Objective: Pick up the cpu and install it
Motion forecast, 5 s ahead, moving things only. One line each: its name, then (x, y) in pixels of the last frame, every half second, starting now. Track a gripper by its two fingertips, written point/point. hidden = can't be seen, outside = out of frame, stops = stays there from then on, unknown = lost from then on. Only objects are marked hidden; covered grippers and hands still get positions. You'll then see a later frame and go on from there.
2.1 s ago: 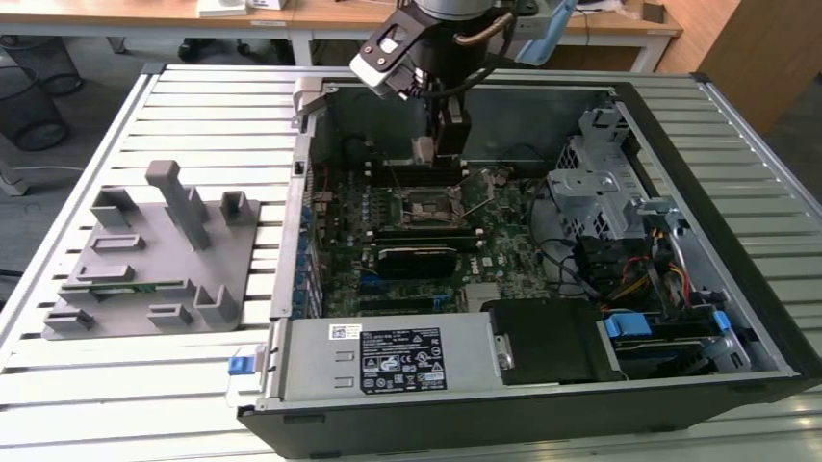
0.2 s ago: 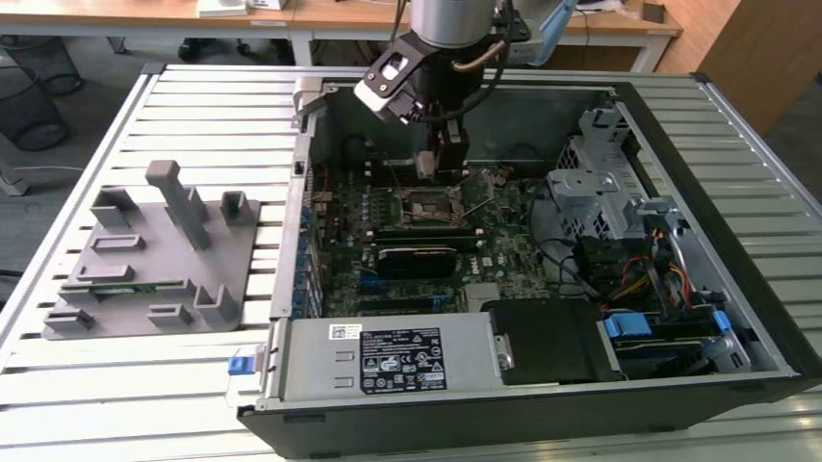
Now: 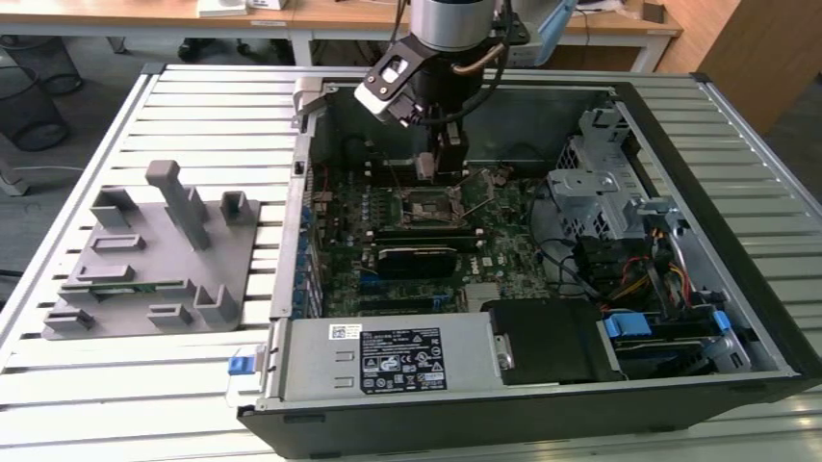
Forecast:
square silver CPU: (434, 164) (434, 167) (433, 170) (433, 171) (433, 172) (433, 174) (433, 176) (433, 178) (433, 181) stops
gripper: (440, 187)/(434, 162) (440, 191)/(434, 165) (439, 193)/(434, 168) (440, 194)/(434, 169) (440, 195)/(434, 170) (439, 197)/(434, 172) (439, 199)/(433, 174) (439, 201)/(433, 177) (439, 204)/(433, 179) stops

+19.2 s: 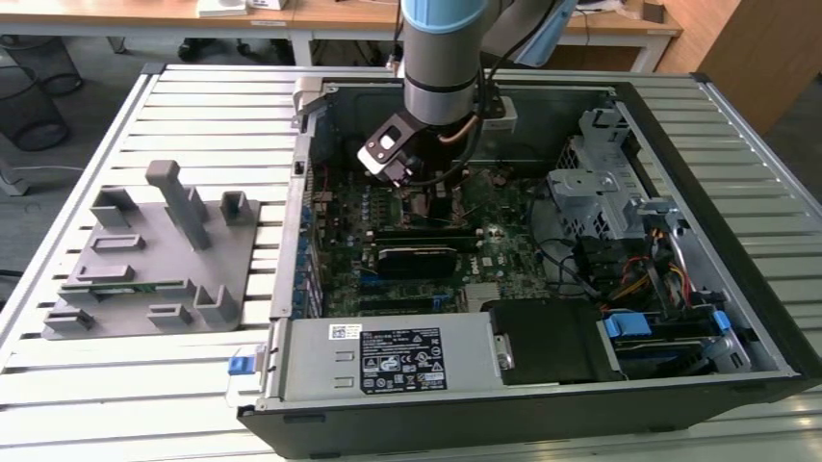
gripper: (432, 229)/(428, 202) (432, 228)/(428, 201) (433, 226)/(428, 198) (433, 223)/(429, 196) (433, 219)/(429, 199) (432, 214)/(430, 203) (431, 208)/(431, 207) stops

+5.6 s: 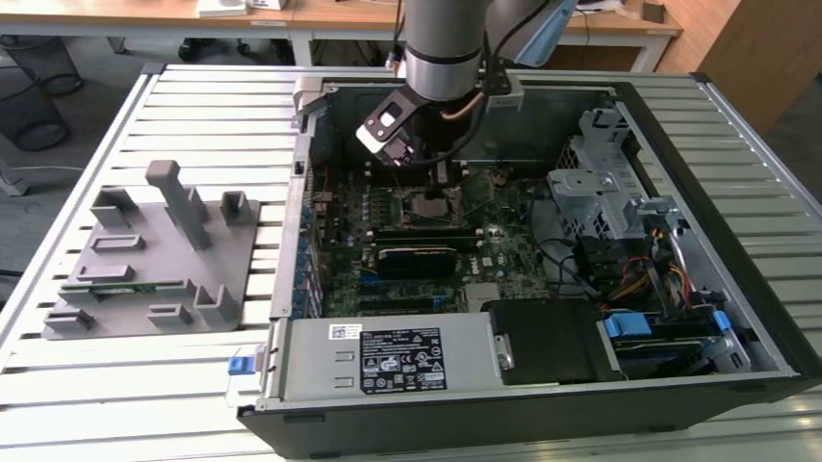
gripper: (432, 204)/(432, 203) (432, 202)/(432, 201) (432, 199)/(431, 198) (431, 195)/(431, 194) (434, 194)/(434, 193) (436, 191)/(436, 190) (436, 187)/(436, 187) (437, 189)/(436, 188) (438, 191)/(438, 190) (449, 190)/(448, 190) (450, 188)/(450, 187)

